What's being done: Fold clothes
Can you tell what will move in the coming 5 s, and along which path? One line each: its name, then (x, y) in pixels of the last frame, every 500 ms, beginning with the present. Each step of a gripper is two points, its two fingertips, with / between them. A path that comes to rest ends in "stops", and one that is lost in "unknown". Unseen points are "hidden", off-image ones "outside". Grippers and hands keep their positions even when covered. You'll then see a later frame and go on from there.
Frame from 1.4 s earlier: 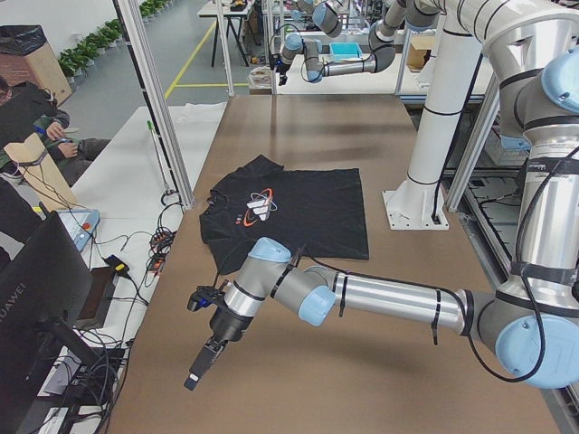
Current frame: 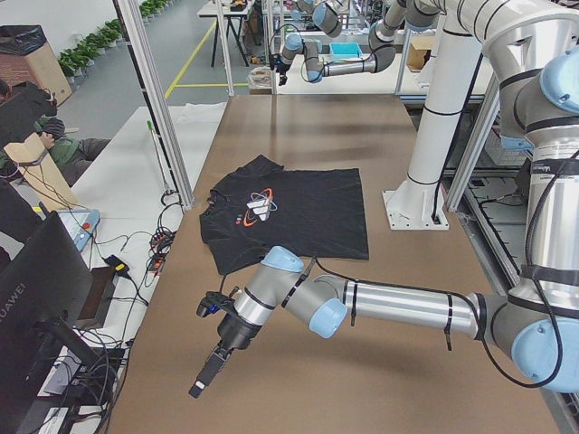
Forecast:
left gripper: (190, 393)/(196, 398) (194, 384)/(200, 388) (198, 375)/(204, 379) (201, 359)/(208, 363) (205, 332)/(212, 336) (208, 306)/(216, 310) (211, 284)/(217, 287) (213, 265)/(217, 267) (212, 262)/(217, 264) stops
right gripper: (280, 85)/(283, 85) (279, 87)/(283, 87) (279, 88)/(282, 88) (277, 94)/(281, 94) (273, 104)/(276, 104) (269, 115)/(272, 115) (266, 128)/(270, 129) (264, 141)/(268, 142) (262, 150)/(267, 151) stops

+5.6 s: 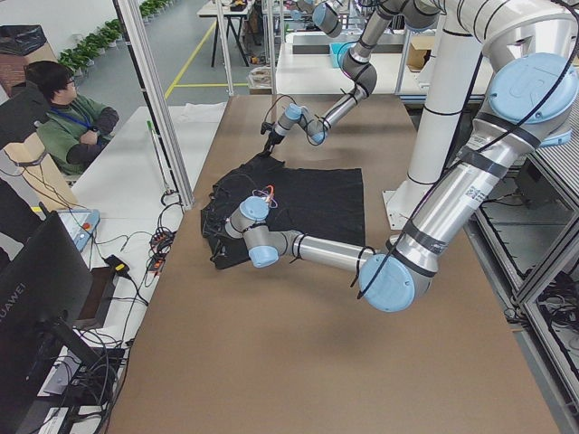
left gripper: (210, 259)/(214, 261) (210, 259)/(214, 261) (210, 259)/(214, 261) (210, 259)/(214, 261) (210, 259)/(214, 261) (211, 259)/(215, 261) (215, 257)/(219, 259) (215, 259)/(220, 261) (213, 262)/(220, 265) (215, 265)/(222, 268) (217, 268)/(225, 272)
right gripper: (264, 153)/(267, 154) (260, 154)/(262, 155) (255, 156)/(258, 157) (254, 161)/(257, 162) (256, 169)/(258, 170) (257, 173)/(260, 174) (256, 169)/(260, 171) (255, 166)/(261, 168) (256, 165)/(261, 166) (256, 162)/(261, 163) (257, 159)/(261, 160)

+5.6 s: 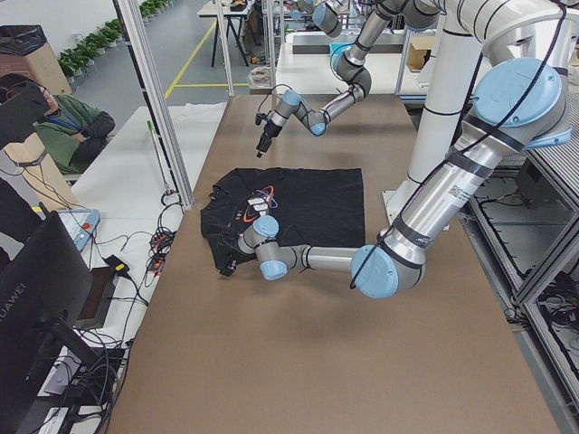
left gripper: (220, 272)/(228, 276) (223, 271)/(227, 274) (223, 257)/(227, 259) (223, 243)/(227, 244) (225, 225)/(229, 227) (229, 216)/(233, 218) (233, 208)/(237, 210) (232, 206)/(238, 208) (231, 204)/(237, 207) (245, 204)/(252, 207) (261, 205)/(268, 207)
right gripper: (257, 156)/(261, 157) (257, 156)/(261, 156) (257, 156)/(261, 156) (258, 156)/(261, 156) (258, 156)/(261, 156) (258, 156)/(261, 156) (258, 156)/(261, 156) (261, 154)/(264, 154) (264, 151)/(268, 152) (273, 147)/(277, 148) (282, 143)/(287, 144)

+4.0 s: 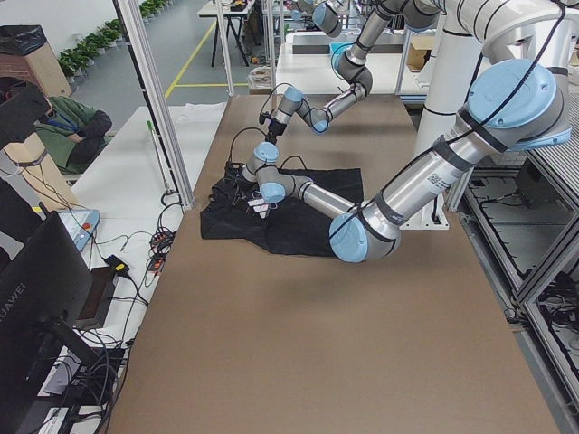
left gripper: (231, 204)/(237, 207) (246, 204)/(253, 207) (262, 205)/(269, 207) (277, 206)/(285, 208) (294, 212)/(301, 213) (312, 229)/(319, 231) (321, 229)/(328, 231) stops
right gripper: (264, 151)/(268, 152) (273, 147)/(278, 148) (283, 143)/(288, 144) (294, 141)/(299, 142) (308, 144)/(313, 144) (329, 158)/(333, 158) (335, 161)/(341, 161) (341, 162)/(346, 162) (346, 163)/(352, 163) (351, 167)/(356, 167) (352, 168)/(357, 168)

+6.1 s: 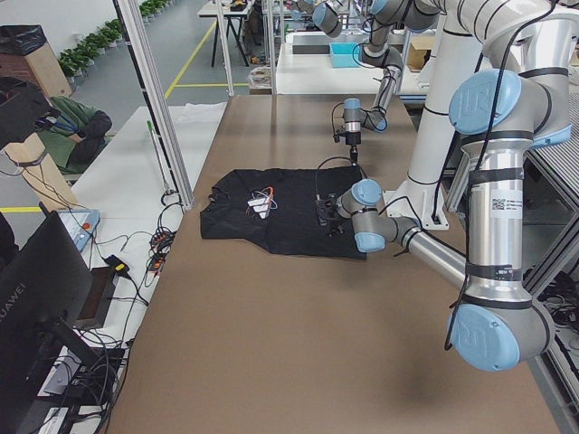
black printed t-shirt: (285, 211) (285, 210) (285, 210) (285, 210) (285, 209) (285, 208) (289, 207) (301, 205) (313, 203) (320, 202) (310, 204)
left gripper: (327, 235)/(335, 237) (339, 243)/(346, 245) (351, 251)/(356, 253) (363, 259)/(367, 262) (364, 255)/(368, 257) (364, 250)/(368, 252) (365, 241)/(368, 243) (369, 225)/(372, 226) (372, 208)/(376, 210) (372, 197)/(375, 199) (354, 204)/(358, 206)
right gripper: (353, 166)/(356, 166) (353, 165)/(355, 165) (352, 163)/(355, 163) (352, 162)/(355, 162) (351, 161)/(354, 161) (351, 160)/(353, 160) (351, 156)/(353, 156) (353, 148)/(356, 147) (355, 139)/(358, 138) (353, 131)/(356, 131) (338, 128)/(341, 128)

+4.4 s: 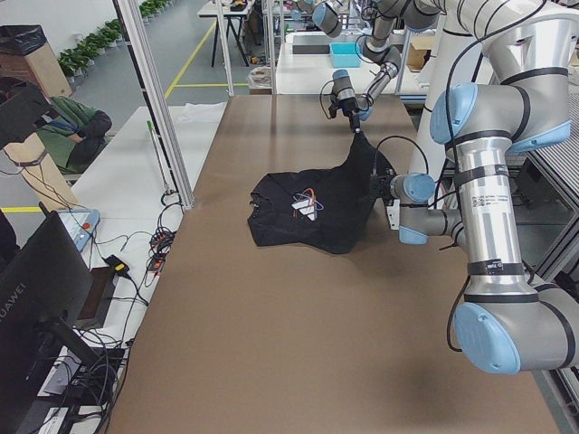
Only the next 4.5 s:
black printed t-shirt: (322, 202) (312, 203) (303, 204) (299, 205) (294, 205) (291, 205) (291, 205) (290, 206) stops
left gripper: (375, 195)/(379, 197) (358, 202)/(362, 204) (340, 209)/(343, 211) (320, 214)/(323, 216) (300, 220)/(303, 221) (286, 222)/(290, 224) (279, 222)/(282, 224) (272, 221)/(276, 223) (267, 217)/(273, 220) (266, 217)/(274, 220)
right gripper: (356, 132)/(359, 131) (341, 129)/(344, 128) (326, 128)/(329, 128) (310, 132)/(313, 132) (295, 135)/(297, 136) (284, 138)/(287, 139) (279, 139)/(282, 140) (275, 141)/(278, 142) (272, 144)/(277, 144) (278, 143)/(282, 145)

